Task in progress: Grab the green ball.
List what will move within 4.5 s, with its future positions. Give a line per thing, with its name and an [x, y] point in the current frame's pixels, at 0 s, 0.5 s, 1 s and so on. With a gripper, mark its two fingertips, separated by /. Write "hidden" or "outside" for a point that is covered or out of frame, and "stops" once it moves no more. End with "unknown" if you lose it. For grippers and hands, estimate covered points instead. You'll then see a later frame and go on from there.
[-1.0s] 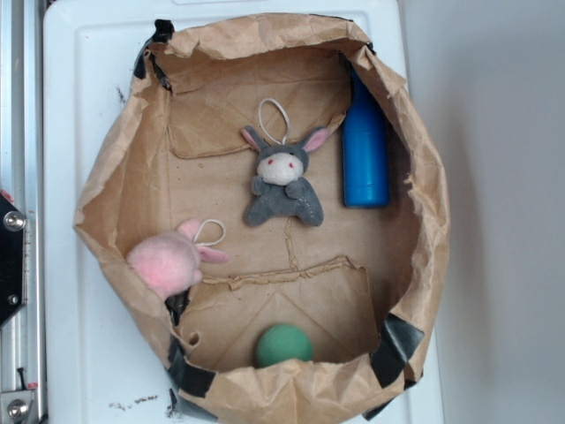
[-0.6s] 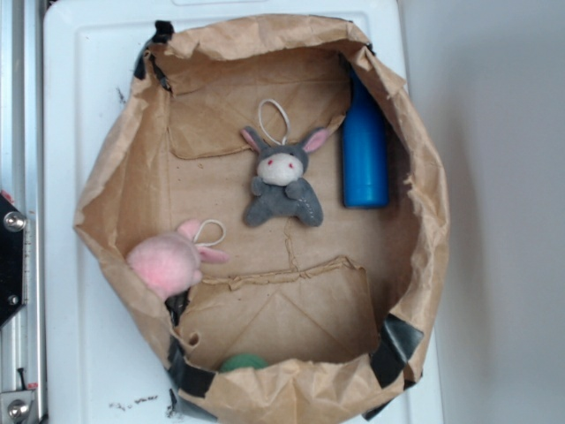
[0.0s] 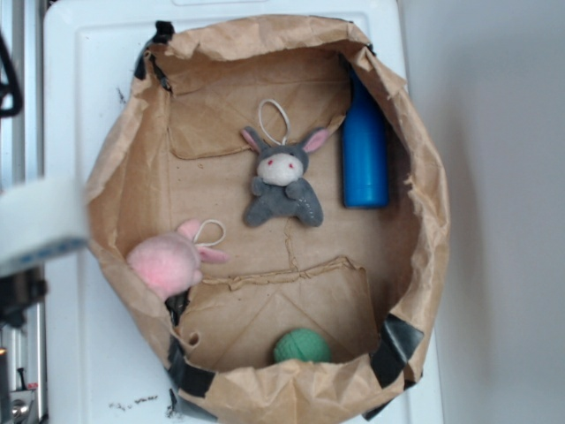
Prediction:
green ball: [301, 357] [284, 364] hidden [291, 357] [296, 360] [297, 361] [305, 373] [313, 385] hidden hidden
brown paper bag: [269, 221] [269, 221] [269, 221] [269, 221] [269, 221] [276, 220] [278, 218] [279, 218] [290, 223] [288, 223]
black robot gripper: outside outside [192, 137]/[190, 422] [206, 110]/[201, 352] [237, 142]/[215, 325] [215, 165]/[217, 324] [254, 214]/[254, 353] [311, 269]/[298, 385] [344, 309]/[334, 411] [326, 313]/[317, 403]

